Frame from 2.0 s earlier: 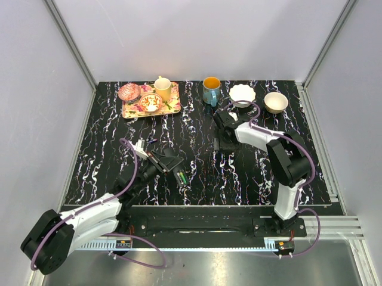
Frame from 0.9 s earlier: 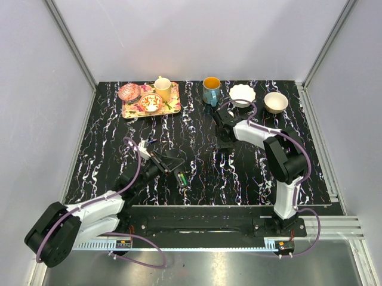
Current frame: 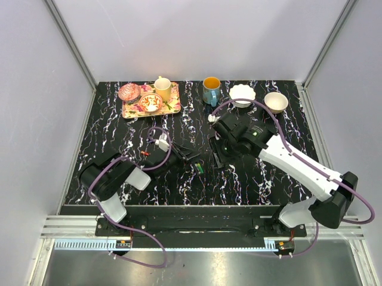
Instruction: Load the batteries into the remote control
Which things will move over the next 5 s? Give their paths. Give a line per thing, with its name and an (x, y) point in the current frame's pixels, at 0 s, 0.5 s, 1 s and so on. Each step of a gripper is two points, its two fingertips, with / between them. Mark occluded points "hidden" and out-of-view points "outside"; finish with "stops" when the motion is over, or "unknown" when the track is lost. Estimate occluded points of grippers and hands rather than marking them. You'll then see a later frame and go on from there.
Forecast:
black battery cover: (216, 159) (204, 166) (204, 164) (204, 164) (204, 164) (204, 165) (204, 166) stops
right gripper: (217, 167)/(221, 166) (203, 170)/(208, 169) (203, 170)/(209, 168) (203, 169)/(208, 167) (203, 169)/(208, 168) (203, 171)/(208, 169) (203, 171)/(208, 169) (203, 171)/(208, 169) (203, 171)/(208, 169) (202, 172)/(208, 170) (200, 168)/(206, 166)

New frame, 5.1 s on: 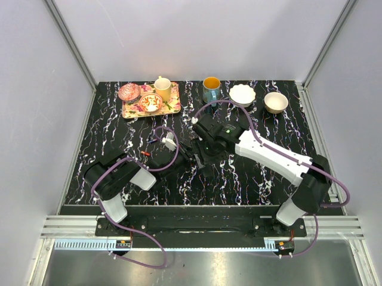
black remote control: (201, 159) (201, 159) (201, 160) (201, 160) (201, 160) (201, 160) (201, 159) (201, 159) (204, 156) (211, 151) (223, 143)
black battery cover: (205, 169) (205, 169) (204, 171) (204, 171) (203, 171) (203, 171) (202, 171) (202, 171) (205, 168) (212, 163) (216, 160)
left gripper: (206, 153)/(201, 158) (208, 153)/(203, 158) (209, 154)/(203, 159) (209, 154)/(203, 159) (209, 153)/(203, 158) (209, 153)/(203, 158) (209, 152)/(203, 157) (209, 151)/(204, 156) (208, 148)/(202, 154) (205, 143)/(200, 151) (196, 143)/(191, 151)
right gripper: (199, 167)/(205, 165) (215, 163)/(222, 167) (203, 166)/(211, 169) (200, 169)/(207, 172) (199, 170)/(205, 173) (198, 170)/(204, 173) (197, 170)/(203, 173) (197, 170)/(203, 172) (200, 168)/(206, 170) (207, 163)/(213, 166) (219, 152)/(225, 155)

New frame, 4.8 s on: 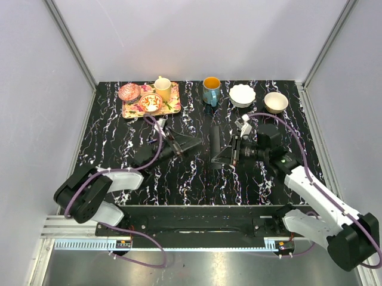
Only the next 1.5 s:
black remote control: (215, 147) (239, 134) (232, 131) (218, 130)
left gripper: (202, 140)/(198, 148) (184, 149)/(178, 157) (176, 155)/(170, 162) (171, 159)/(165, 167)
right gripper: (211, 160)/(217, 163) (235, 138)/(241, 141) (226, 132)/(233, 135) (208, 129)/(215, 132)

